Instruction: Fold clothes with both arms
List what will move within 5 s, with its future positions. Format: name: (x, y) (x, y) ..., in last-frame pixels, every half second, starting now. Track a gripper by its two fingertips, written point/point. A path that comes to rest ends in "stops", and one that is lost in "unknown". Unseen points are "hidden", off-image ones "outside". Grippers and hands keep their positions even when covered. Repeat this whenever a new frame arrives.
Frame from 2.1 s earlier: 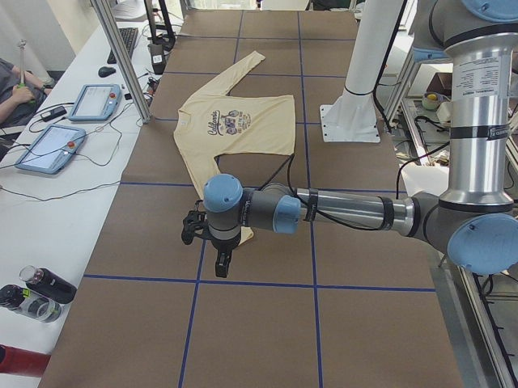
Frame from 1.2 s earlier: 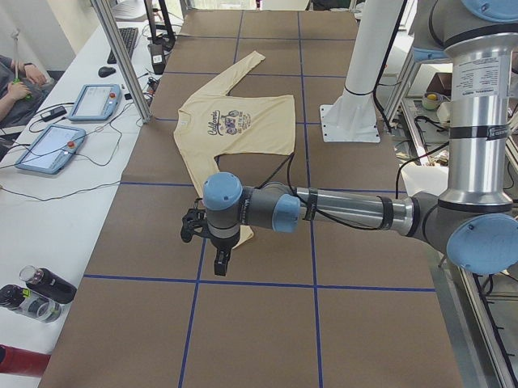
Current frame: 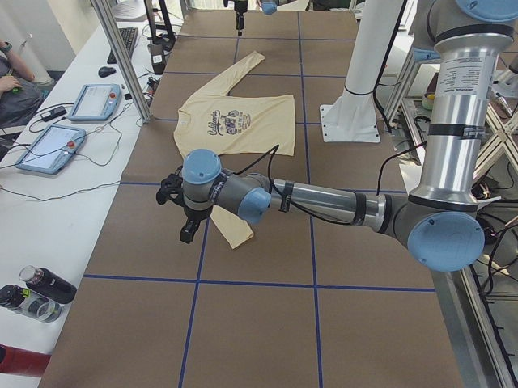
robot's right gripper: (240, 35)/(238, 30) (248, 47)/(247, 41) (252, 54)/(250, 48) (254, 56)/(253, 50) (257, 56)/(255, 50) (257, 57)/(256, 51) (257, 58)/(256, 54) (257, 57)/(257, 56) (256, 55)/(256, 54) (250, 53)/(250, 53) (233, 55)/(233, 55)

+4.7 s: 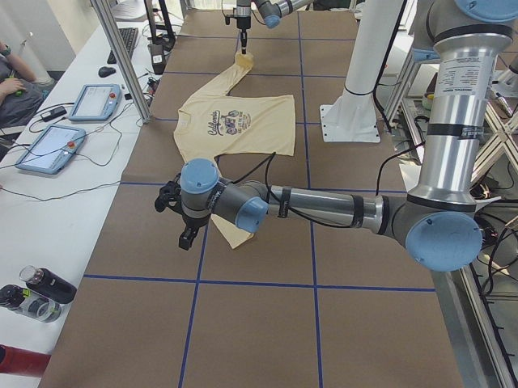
robot's left gripper: (188, 245)/(202, 220) (188, 247)/(201, 223) (188, 249)/(201, 224) (189, 251)/(201, 227) (185, 255)/(198, 231) (183, 260)/(196, 235) (182, 266)/(195, 241) stops
robot's right gripper: (244, 54)/(244, 54) (229, 57)/(229, 57) (217, 60)/(217, 60) (207, 64)/(207, 64) (201, 69)/(201, 68) (198, 72)/(198, 72) (198, 76)/(198, 76) (206, 93)/(206, 93) (207, 109)/(207, 109) (206, 123)/(206, 123) (206, 133)/(205, 131)

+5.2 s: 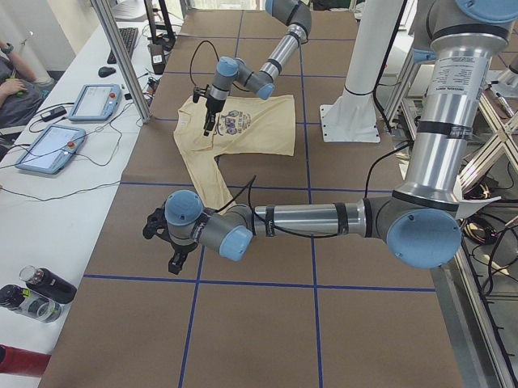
robot's left gripper: (179, 267)/(192, 242) (177, 263)/(189, 237) (196, 252)/(201, 226) (229, 234)/(228, 211) (243, 240)/(240, 219) (243, 247)/(240, 228) (242, 247)/(239, 230) (240, 241)/(239, 233) (239, 233)/(239, 233) (241, 213)/(241, 212) (207, 175)/(207, 175)
robot's right gripper: (205, 135)/(205, 129) (201, 129)/(203, 121) (206, 106)/(209, 99) (218, 85)/(221, 80) (224, 76)/(227, 71) (224, 75)/(227, 70) (224, 74)/(226, 69) (223, 72)/(226, 67) (223, 71)/(226, 66) (222, 61)/(226, 57) (222, 53)/(226, 50)

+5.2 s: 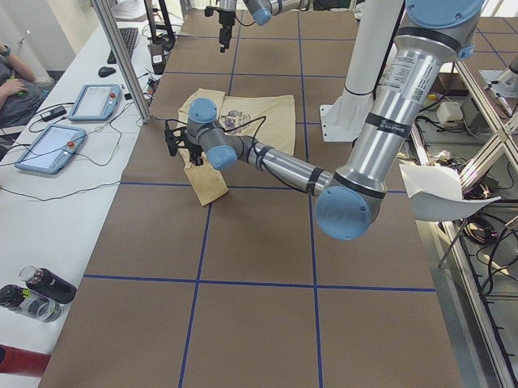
cream long-sleeved printed shirt: (226, 135) (227, 130) (228, 126) stops
robot's left gripper: (193, 160)/(193, 160) (182, 112)/(182, 112) (196, 72)/(196, 71) (205, 63)/(205, 63) (208, 74)/(208, 74) (214, 85)/(214, 85) (226, 91)/(226, 90) (229, 91)/(223, 81) (230, 98)/(222, 81) (241, 115)/(234, 96) (255, 115)/(249, 95)
robot's right gripper: (222, 53)/(226, 49) (223, 52)/(227, 49) (224, 52)/(228, 48) (228, 49)/(232, 45) (230, 47)/(234, 43) (230, 45)/(234, 41) (229, 45)/(234, 40) (229, 45)/(233, 40) (232, 45)/(236, 41) (247, 59)/(251, 55) (271, 84)/(274, 78)

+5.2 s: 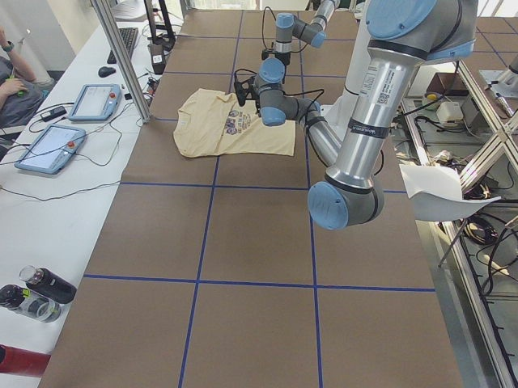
robot's left gripper: (257, 113)/(251, 93) (258, 110)/(253, 90) (259, 110)/(253, 89) (259, 109)/(254, 89) (259, 109)/(254, 89) (276, 121)/(270, 102) (297, 141)/(290, 125) (296, 154)/(290, 140) (294, 157)/(289, 146) stops
robot's right gripper: (279, 90)/(281, 84) (285, 97)/(288, 90) (287, 100)/(289, 93) (288, 100)/(289, 96) (289, 97)/(289, 97) (290, 92)/(290, 92) (290, 87)/(290, 87) stops

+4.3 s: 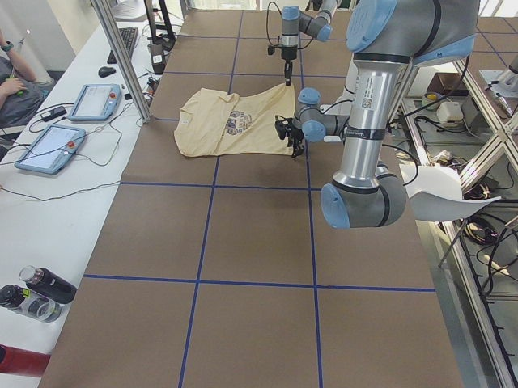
robot's left gripper: (293, 157)/(289, 146) (292, 155)/(289, 147) (292, 155)/(289, 147) (290, 150)/(289, 148) (288, 147)/(287, 145) (290, 154)/(285, 144) stops

